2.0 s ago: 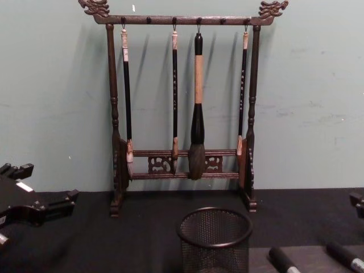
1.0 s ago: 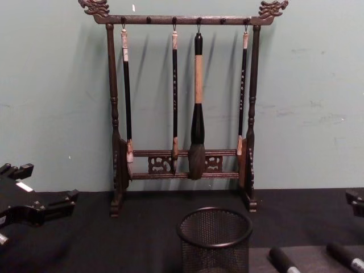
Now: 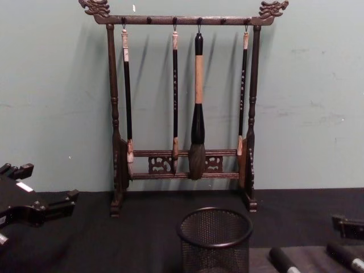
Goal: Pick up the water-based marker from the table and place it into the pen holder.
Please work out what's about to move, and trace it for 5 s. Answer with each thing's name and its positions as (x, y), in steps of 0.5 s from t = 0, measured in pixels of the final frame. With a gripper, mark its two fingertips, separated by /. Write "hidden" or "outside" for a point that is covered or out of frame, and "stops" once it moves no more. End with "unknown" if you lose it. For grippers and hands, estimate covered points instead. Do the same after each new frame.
black and silver marker: (363, 270) (363, 270) (363, 270) (363, 270) (363, 270) (363, 270) (363, 270) (363, 270) (362, 272) (361, 270) (355, 242)
robot's right gripper: (338, 222)/outside (336, 248)/outside (332, 260)/outside (331, 264)/outside (332, 265)/outside (332, 267)/outside (331, 268)/outside (338, 265)/outside (348, 261)/(357, 258) (346, 257)/(355, 253) (338, 226)/(347, 222)

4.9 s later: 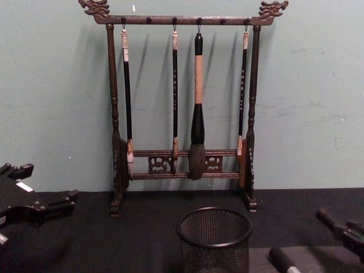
black and silver marker: (357, 246) (348, 227) (310, 182) (274, 164) (242, 160) (222, 164) (205, 169) (196, 173) (220, 212) (226, 236) (214, 234)
robot's right gripper: (339, 229)/(349, 226) (329, 211)/(338, 208) (291, 161)/(300, 157) (254, 145)/(263, 141) (222, 141)/(231, 137) (196, 146)/(205, 142) (181, 154)/(190, 149) (175, 157)/(184, 152) (173, 157)/(186, 150) (163, 162)/(193, 145) (172, 165)/(211, 143)

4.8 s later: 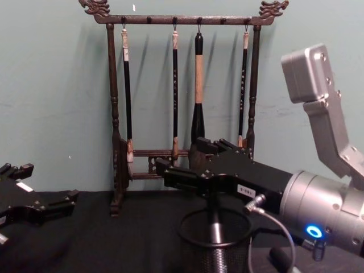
black and silver marker: (216, 234) (210, 234) (207, 234) stops
robot's right gripper: (160, 165)/(199, 143) (192, 163)/(231, 144) (239, 164)/(281, 150) (273, 178)/(317, 164) (283, 211)/(327, 198) (278, 240)/(323, 227) (271, 255)/(314, 241) (268, 264)/(309, 248) (264, 271)/(305, 254) (266, 272)/(308, 256) (267, 272)/(308, 256)

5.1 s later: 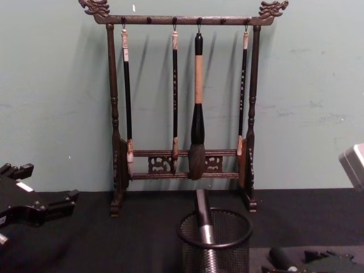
black and silver marker: (295, 272) (295, 272) (296, 272) (296, 272) (293, 266) (297, 242) (305, 221) (306, 196) (299, 175) (275, 163) (244, 162)
robot's right gripper: (267, 272)/(308, 256) (270, 270)/(304, 257) (282, 266)/(294, 261) (283, 266)/(293, 262) (272, 252)/(282, 247) (272, 224)/(282, 219) (278, 201)/(288, 196) (278, 174)/(289, 169) (278, 152)/(289, 147) (248, 141)/(258, 136) (219, 142)/(229, 137)

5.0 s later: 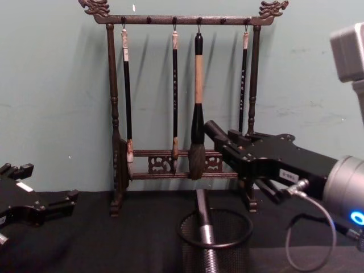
black and silver marker: (207, 234) (207, 234) (209, 234) (211, 233) (212, 233) stops
black and silver marker: (244, 162) (226, 163) (214, 192) (202, 221) (196, 238) (198, 236) (201, 235) stops
robot's right gripper: (219, 142)/(229, 137) (202, 143)/(212, 138) (188, 146)/(198, 141) (183, 147)/(193, 142) (174, 151)/(199, 138) (167, 155)/(207, 134) (186, 151)/(226, 132) (219, 154)/(261, 139) (244, 154)/(287, 140) (263, 172)/(308, 159) (270, 195)/(314, 184)

